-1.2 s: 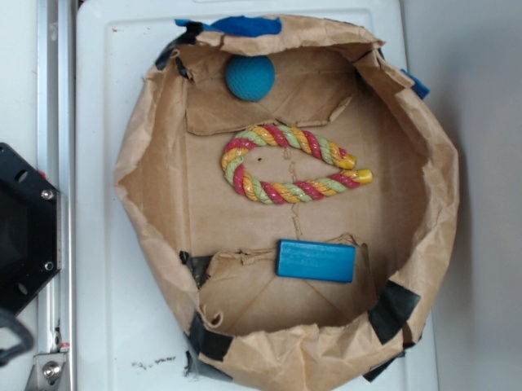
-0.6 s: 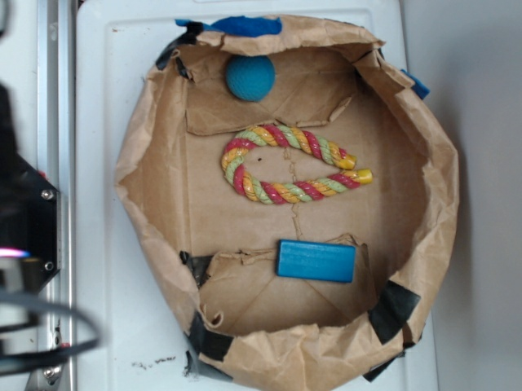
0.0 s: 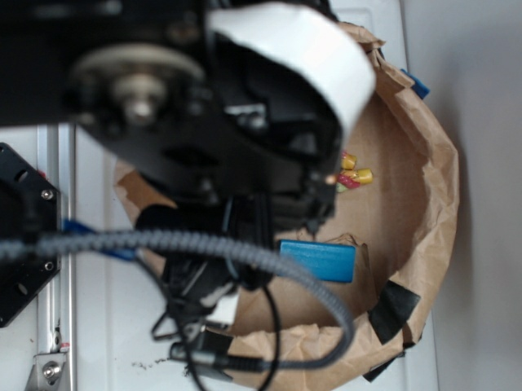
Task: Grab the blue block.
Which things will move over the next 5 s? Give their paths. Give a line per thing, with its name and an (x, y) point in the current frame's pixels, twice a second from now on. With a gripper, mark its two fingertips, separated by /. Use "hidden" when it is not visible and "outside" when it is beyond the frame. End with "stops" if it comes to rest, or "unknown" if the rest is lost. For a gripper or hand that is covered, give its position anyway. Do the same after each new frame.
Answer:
black robot gripper: (265, 102)/(257, 191) (266, 115)/(256, 203) (281, 122)/(273, 208) (307, 143)/(297, 220) (321, 167)/(311, 238) (319, 193)/(308, 261) (316, 220)/(306, 284) (317, 227)/(309, 290) (321, 220)/(314, 284) (320, 208)/(313, 274) (312, 181)/(305, 250)

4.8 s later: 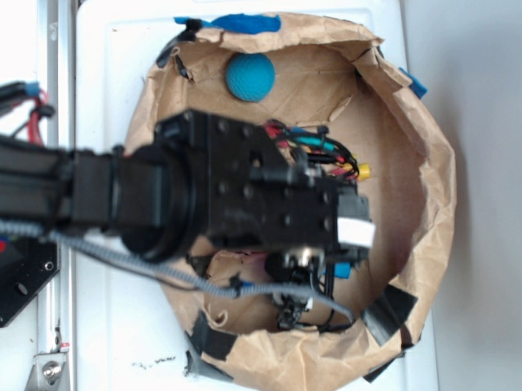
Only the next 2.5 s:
blue rectangular block: (314, 257) (316, 253) (318, 252) hidden (317, 253) (268, 248)
blue dimpled ball: (250, 77) (250, 78) (254, 81) (259, 86) (259, 86) (257, 75)
black robot gripper: (312, 191)/(303, 261) (317, 187)/(310, 255) (322, 207)/(314, 267) (323, 234)/(313, 278) (321, 233)/(312, 274) (275, 228)/(263, 268)

